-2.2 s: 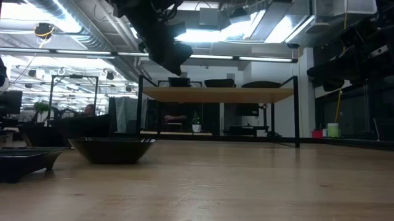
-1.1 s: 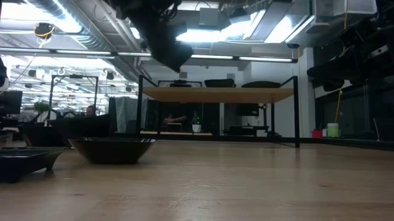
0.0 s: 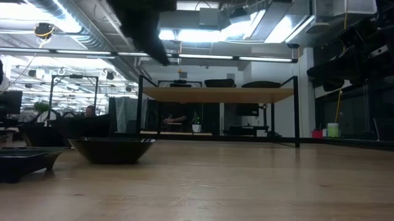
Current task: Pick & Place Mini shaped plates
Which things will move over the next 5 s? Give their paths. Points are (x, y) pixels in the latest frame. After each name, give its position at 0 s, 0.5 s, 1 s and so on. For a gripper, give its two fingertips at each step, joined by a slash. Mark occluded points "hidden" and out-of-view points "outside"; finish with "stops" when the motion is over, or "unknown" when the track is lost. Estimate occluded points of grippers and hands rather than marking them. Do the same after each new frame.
small black square dish: hidden hidden hidden hidden hidden hidden hidden hidden hidden (85, 116) (104, 91)
black flared bowl: (81, 130) (81, 130) (81, 130) (81, 130) (81, 130) (81, 130) (81, 130) (81, 130) (82, 133) (84, 138) (84, 138)
robot's left gripper: (169, 64)/(169, 64) (116, 74)/(116, 74) (79, 73)/(79, 73) (76, 55)/(76, 55) (53, 91)/(53, 91) (64, 97)/(66, 97) (64, 111)/(71, 112) (58, 123)/(65, 127) (62, 125)/(62, 125) (76, 109)/(76, 109) (92, 89)/(92, 89)

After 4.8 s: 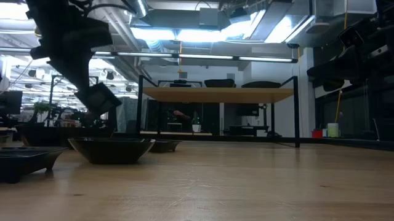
small black square dish: (98, 99) (111, 79) (124, 59) (141, 45) (162, 34) (180, 43) (185, 62) (182, 73) (178, 79) (178, 83) (178, 83)
robot's left gripper: (88, 94)/(88, 94) (95, 81)/(95, 81) (109, 57)/(109, 57) (130, 46)/(130, 46) (153, 34)/(153, 34) (169, 45)/(169, 45) (178, 69)/(178, 69) (175, 72)/(175, 72) (170, 77)/(171, 76) (169, 78)/(174, 74) (170, 69)/(175, 65)

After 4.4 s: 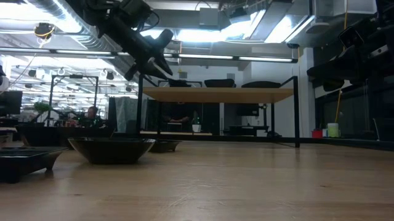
robot's left gripper: (168, 79)/(173, 75) (170, 75)/(175, 70) (178, 50)/(179, 50) (178, 66)/(178, 69) (173, 74)/(172, 77) (173, 81)/(172, 84) (175, 81)/(174, 83) (175, 77)/(175, 77) (181, 72)/(181, 72) (179, 76)/(179, 76) (177, 75)/(178, 76)

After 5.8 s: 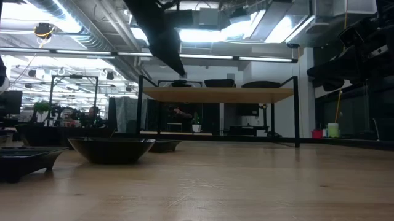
black angular bowl: (41, 137) (41, 137) (41, 137) (41, 137) (41, 137) (41, 137) (41, 137) (46, 132) (66, 111) (84, 87) (96, 71)
robot's left gripper: (184, 73)/(185, 75) (169, 73)/(169, 74) (129, 84)/(129, 84) (91, 79)/(91, 80) (29, 105)/(28, 108) (29, 123)/(28, 127) (24, 132)/(23, 136) (35, 135)/(35, 135) (61, 110)/(61, 110) (83, 84)/(83, 84) (94, 70)/(94, 70)

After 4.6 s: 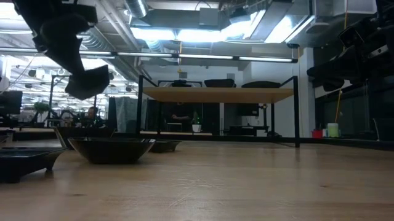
black angular bowl: (87, 83) (98, 68) (136, 43) (172, 27) (197, 34) (215, 47) (216, 59) (218, 70) (218, 75) (219, 79) (219, 82)
robot's left gripper: (85, 81)/(85, 81) (97, 67)/(97, 67) (136, 40)/(136, 40) (169, 26)/(169, 26) (195, 34)/(195, 34) (212, 52)/(212, 52) (212, 69)/(212, 69) (211, 69)/(211, 70) (209, 70)/(210, 72) (199, 83)/(199, 84) (193, 86)/(193, 86)

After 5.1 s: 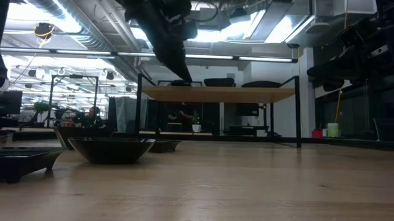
small black footed dish: (161, 146) (161, 146) (161, 146) (161, 146) (161, 146) (160, 146) (160, 128) (164, 86) (171, 46) (178, 21) (185, 26)
robot's left gripper: (192, 83)/(192, 83) (190, 71)/(189, 70) (177, 59)/(173, 57) (170, 106)/(165, 107) (154, 140)/(148, 144) (151, 151)/(146, 155) (151, 141)/(151, 141) (164, 82)/(163, 82) (165, 43)/(165, 43) (176, 20)/(176, 20) (188, 22)/(188, 22)

